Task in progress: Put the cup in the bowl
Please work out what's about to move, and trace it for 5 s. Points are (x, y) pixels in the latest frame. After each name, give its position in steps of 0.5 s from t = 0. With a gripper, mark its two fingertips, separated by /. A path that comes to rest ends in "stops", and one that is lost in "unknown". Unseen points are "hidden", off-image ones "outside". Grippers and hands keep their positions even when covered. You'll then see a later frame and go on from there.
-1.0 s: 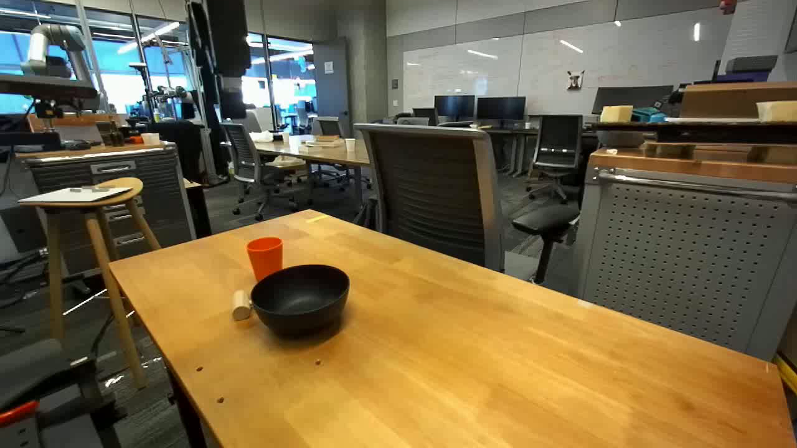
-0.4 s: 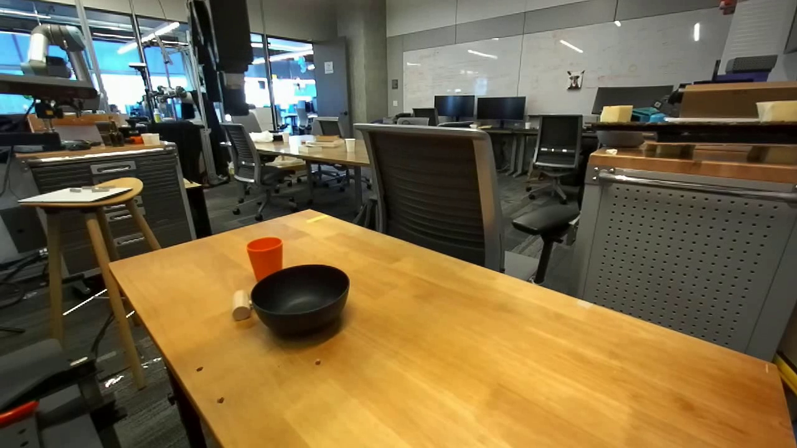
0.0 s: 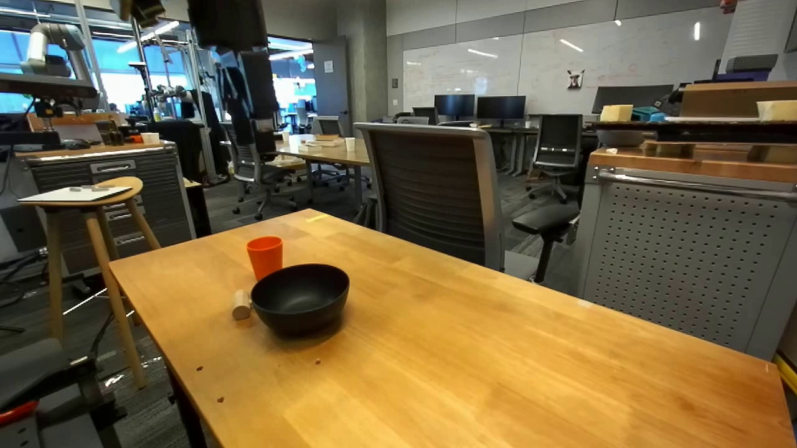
orange plastic cup: (265, 259) (265, 259) (265, 259) (265, 259) (262, 262) (264, 266) (267, 272) (271, 279) (264, 286) (280, 294) (279, 295)
gripper: (267, 151)/(247, 145) (267, 191)/(245, 188) (262, 226)/(241, 223) (275, 240)/(255, 237) (276, 266)/(264, 263) (272, 274)/(271, 274) (300, 246)/(299, 246) (310, 270)/(310, 269) (267, 297)/(267, 296) (290, 291)/(284, 281) (307, 209)/(286, 201)

